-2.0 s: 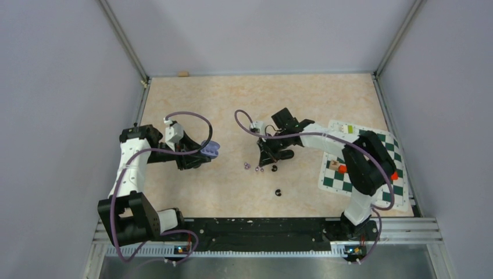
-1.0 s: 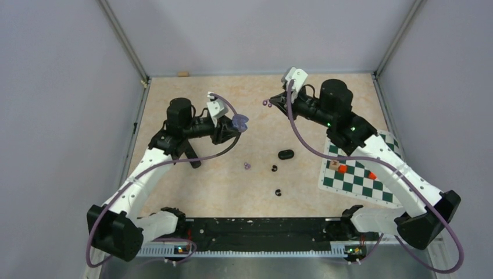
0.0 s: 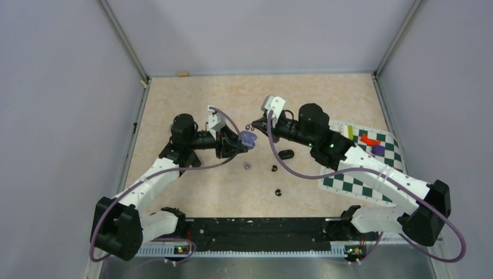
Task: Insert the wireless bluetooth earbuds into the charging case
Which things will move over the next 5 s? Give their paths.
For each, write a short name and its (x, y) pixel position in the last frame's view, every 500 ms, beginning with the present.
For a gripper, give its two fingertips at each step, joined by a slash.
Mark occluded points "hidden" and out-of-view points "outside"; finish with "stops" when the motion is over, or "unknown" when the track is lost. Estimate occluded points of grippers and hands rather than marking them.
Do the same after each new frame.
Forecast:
purple earbud: (250, 127) (246, 134) (244, 134) (242, 134) (241, 134) (241, 134) (240, 134) stops
robot's right gripper: (252, 123)/(252, 123) (247, 130)/(247, 129) (245, 131)/(245, 131) (245, 130)/(245, 130) (242, 130)/(243, 129) (242, 130)/(242, 130) (241, 131)/(241, 131) (240, 130)/(240, 129) (240, 130)/(240, 130) (239, 134)/(241, 131) (241, 138)/(244, 132)

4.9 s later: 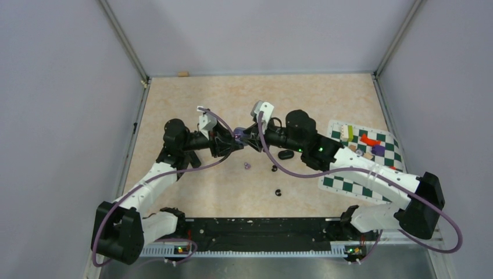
purple charging case: (240, 136) (240, 138) (240, 139) (240, 142) (241, 143) (244, 151) (243, 152) (242, 154) (242, 155) (234, 142) (224, 128)
purple earbud: (238, 136) (238, 139) (238, 140) (237, 142) (238, 143) (240, 150) (239, 151) (238, 152) (238, 153) (229, 141) (219, 128)
robot's left gripper: (242, 139)/(243, 145) (243, 143)/(243, 150) (243, 144)/(243, 151) (243, 147)/(243, 154) (243, 146)/(243, 153) (244, 153)/(243, 160) (244, 155)/(243, 161) (243, 156)/(242, 163) (243, 157)/(242, 164) (244, 156)/(242, 163) (236, 140)/(236, 147)
robot's right gripper: (240, 137)/(243, 131) (239, 142)/(242, 134) (239, 142)/(242, 135) (237, 145)/(240, 137) (237, 143)/(241, 135) (240, 136)/(250, 118) (237, 150)/(246, 125) (237, 150)/(246, 125) (234, 152)/(243, 127) (241, 145)/(251, 119) (263, 117)/(280, 96)

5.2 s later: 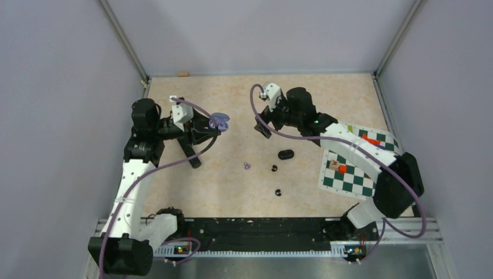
purple charging case: (220, 121) (219, 138) (220, 143) (220, 144) stops
purple earbud: (214, 121) (214, 138) (215, 144) (214, 144) stops
robot's left gripper: (219, 124)/(221, 132) (219, 141)/(220, 148) (220, 145)/(221, 153) (219, 145)/(220, 152) stops
robot's right gripper: (255, 127)/(268, 110) (249, 141)/(258, 133) (247, 148)/(253, 145) (249, 147)/(255, 144) (253, 156)/(255, 155) (257, 155)/(259, 154) (252, 160)/(254, 159) (246, 163)/(248, 162) (245, 167)/(247, 166) (249, 164)/(251, 162) (254, 162)/(256, 161)

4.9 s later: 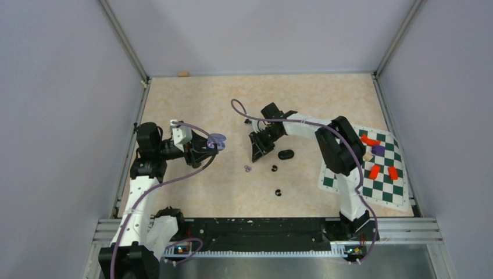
robot's right gripper: (253, 161)/(255, 160) (253, 164)/(255, 163) (250, 170)/(252, 169) (248, 171)/(250, 170) (246, 171)/(248, 170) (249, 167)/(250, 167) (249, 167)/(249, 167) (247, 169)/(248, 168) (245, 171)/(247, 170) stops

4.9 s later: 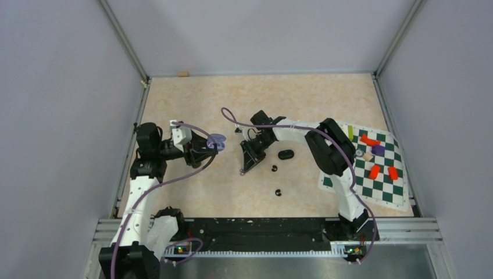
purple earbud: (242, 172) (241, 173) (240, 172) (243, 156) (247, 142) (249, 129) (244, 120) (241, 134) (235, 143) (230, 147) (225, 149)
robot's right gripper: (244, 172)/(246, 171) (242, 173)/(244, 172) (242, 174)/(243, 173) (247, 153)/(247, 153) (250, 142)/(251, 142) (253, 127)/(253, 127) (251, 111)/(251, 110) (241, 132)/(241, 132) (236, 145)/(236, 145) stops

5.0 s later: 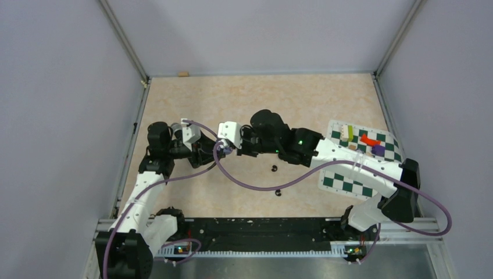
robot's right gripper: (233, 145)/(233, 144) (233, 147)/(233, 146) (232, 147)/(232, 147) (230, 147)/(230, 147) (230, 147)/(230, 146) (230, 147)/(230, 147) (230, 147)/(230, 146) (232, 150)/(232, 146) (231, 156)/(233, 142) (230, 142)/(237, 124) (226, 139)/(236, 122)

